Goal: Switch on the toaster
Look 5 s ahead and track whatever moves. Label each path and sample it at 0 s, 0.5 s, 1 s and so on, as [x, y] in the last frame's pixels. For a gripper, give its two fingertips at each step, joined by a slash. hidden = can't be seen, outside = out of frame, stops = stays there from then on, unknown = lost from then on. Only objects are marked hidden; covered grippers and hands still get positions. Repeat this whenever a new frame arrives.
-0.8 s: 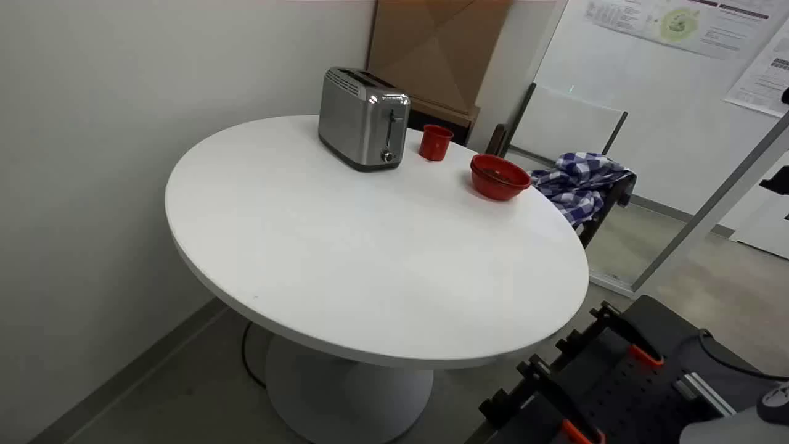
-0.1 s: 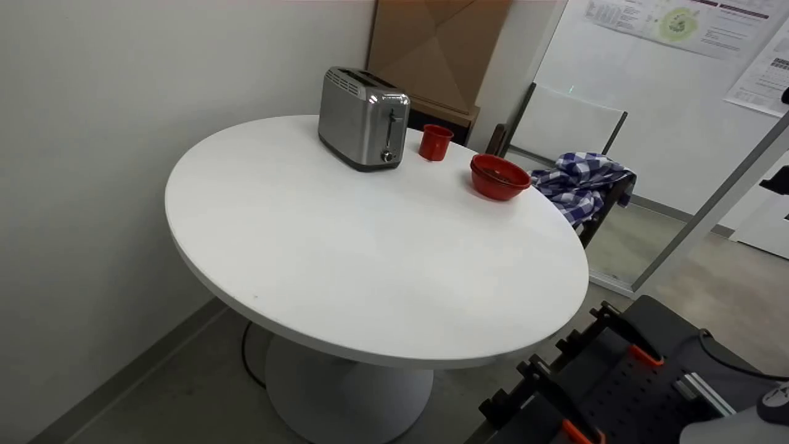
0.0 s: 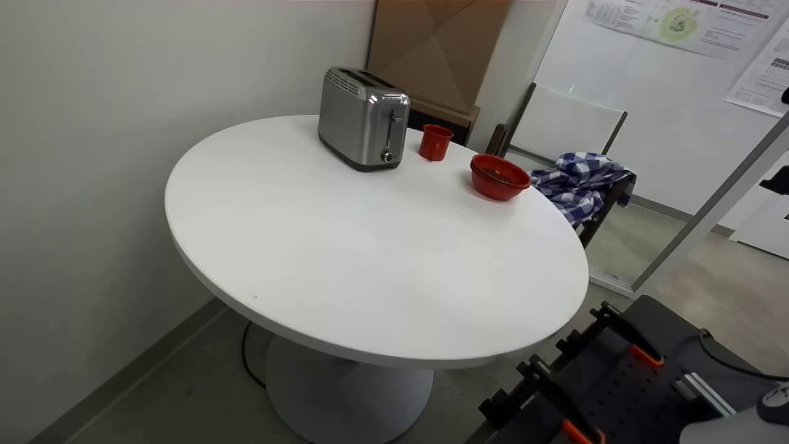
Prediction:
toaster lever: [397, 118] [397, 118] [397, 118] [397, 118] [397, 118] [397, 118] [397, 118] [396, 123] [394, 132] [392, 140] [391, 145]
gripper: outside outside [499, 39]/[466, 50] [451, 65]/[427, 72] [422, 80]/[416, 81] [410, 92]/[409, 92] [403, 107]/[403, 107] [394, 118]/[393, 118] [394, 131]/[393, 132] [395, 141]/[394, 142] [400, 139]/[395, 142]

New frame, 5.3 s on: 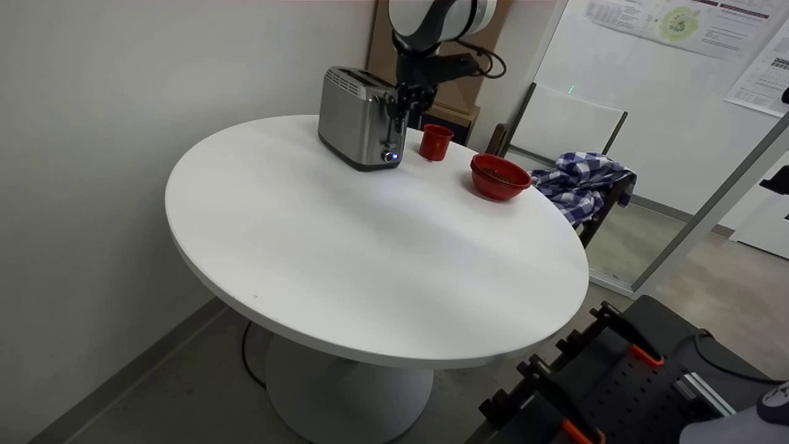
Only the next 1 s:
gripper: [415, 128]/[400, 133] [470, 91]/[440, 95] [511, 76]/[483, 71]

